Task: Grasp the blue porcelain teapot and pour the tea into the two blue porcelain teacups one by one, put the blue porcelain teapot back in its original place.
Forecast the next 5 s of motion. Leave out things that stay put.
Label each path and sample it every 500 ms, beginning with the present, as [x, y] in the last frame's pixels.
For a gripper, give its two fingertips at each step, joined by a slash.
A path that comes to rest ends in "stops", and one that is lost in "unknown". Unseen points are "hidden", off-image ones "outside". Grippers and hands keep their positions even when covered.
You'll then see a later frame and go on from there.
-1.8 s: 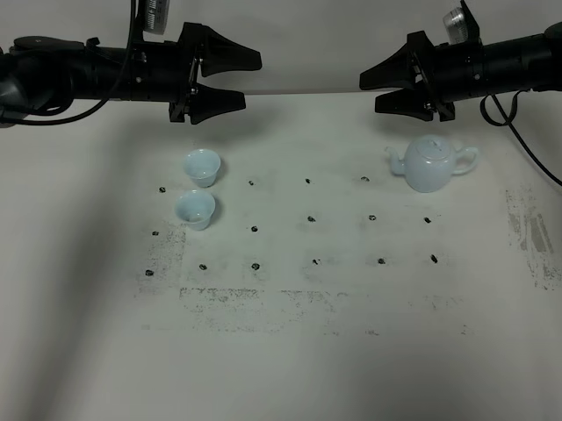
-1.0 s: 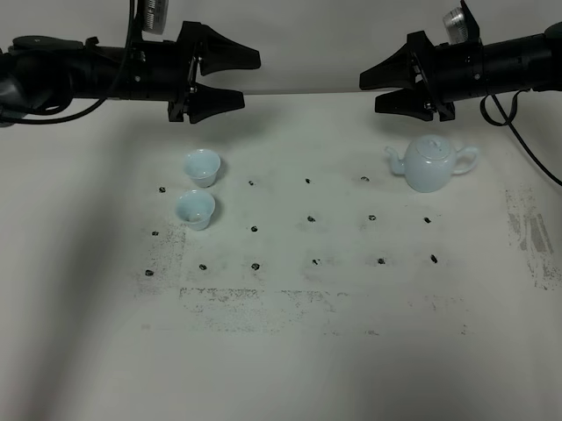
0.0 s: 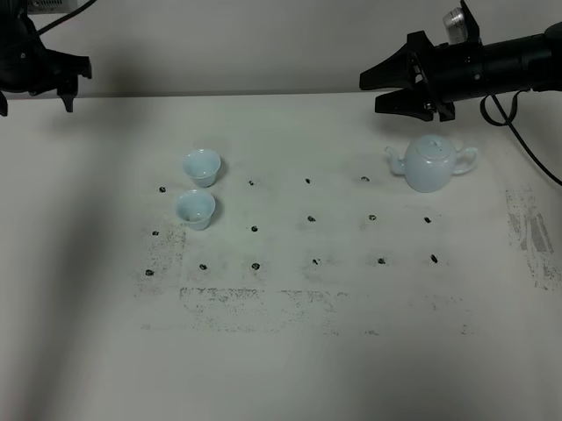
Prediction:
left gripper: [70, 111]/[4, 116] [42, 89]/[0, 101] outside outside outside outside outside outside outside outside outside
right gripper: [360, 82]/[376, 104] [362, 91]/[378, 112] [362, 92]/[379, 113] [362, 92]/[379, 113] [362, 92]/[379, 113] [365, 87]/[385, 106] [443, 60]/[470, 71] [478, 87]/[510, 93] [490, 121]/[525, 125] [511, 122]/[549, 128] [504, 130]/[541, 136]

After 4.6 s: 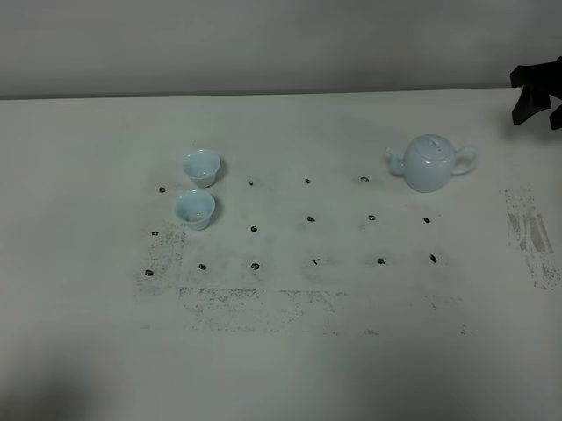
right gripper: [515, 122]/[553, 128] [502, 132]/[538, 138] [488, 142]/[524, 147] [474, 151]/[509, 157] [469, 164]/[505, 170] [461, 166]/[498, 173] [477, 157]/[515, 163] [505, 147]/[546, 151] [509, 155]/[551, 159] [494, 167]/[534, 171] [480, 177]/[518, 181]

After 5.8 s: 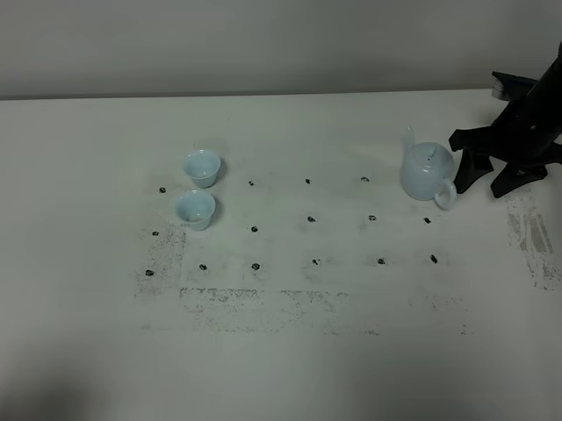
right gripper: [458, 192]/[495, 196] [447, 195]/[484, 198] [459, 198]/[500, 199] [467, 202]/[511, 202] [448, 200]/[491, 199] [428, 197]/[470, 196] [417, 199]/[458, 198] [414, 203]/[454, 202] [416, 206]/[452, 205] [424, 208]/[444, 207] [430, 203]/[442, 203]

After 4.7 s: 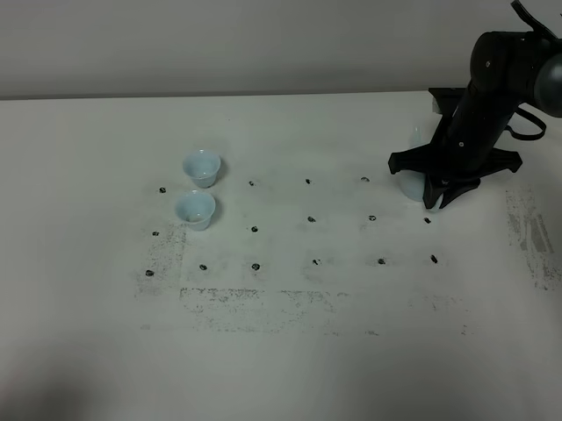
pale blue porcelain teapot: [424, 172] [426, 170] [428, 167] [420, 156] [412, 130] [383, 112] [325, 110] [276, 126] [263, 123] [248, 121] [251, 130]
right gripper: [428, 208]/[441, 207] [432, 201]/[443, 200] [439, 183]/[451, 182] [431, 169]/[443, 167] [423, 147]/[433, 148] [400, 128]/[406, 133] [350, 121]/[355, 128] [305, 132]/[308, 140] [293, 127]/[295, 134] [279, 123]/[280, 130] [281, 127]/[282, 133]

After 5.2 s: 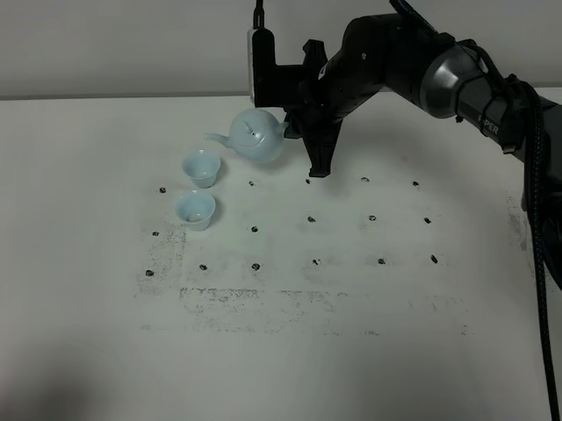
pale blue porcelain teapot: [256, 135] [255, 133] [253, 132] [252, 130] [249, 127] [245, 127] [240, 125] [237, 121] [240, 116] stops
right gripper: [284, 129]/[286, 135] [283, 127]/[285, 133] [281, 125]/[283, 131] [279, 122]/[281, 128] [276, 118]/[278, 125] [272, 117]/[273, 124] [266, 113]/[268, 120] [263, 107]/[265, 114] [265, 101]/[267, 108] stops

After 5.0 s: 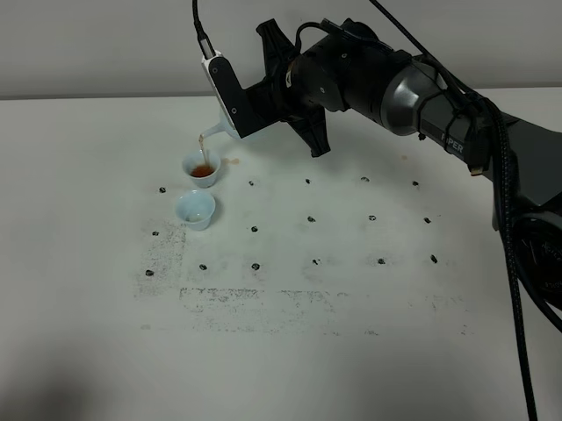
pale blue porcelain teapot: [242, 112] [242, 112] [243, 112] [242, 112] [236, 113] [236, 113] [236, 117] [246, 124] [259, 132] [262, 139] [276, 127]
right gripper: [268, 97]/[270, 104] [268, 97]/[270, 104] [269, 97]/[271, 104] [268, 96]/[270, 103] [262, 98]/[263, 105] [262, 99]/[264, 106] [265, 105]/[266, 112] [275, 117]/[277, 125] [288, 131]/[290, 139] [289, 140]/[291, 148] [304, 128]/[307, 136]

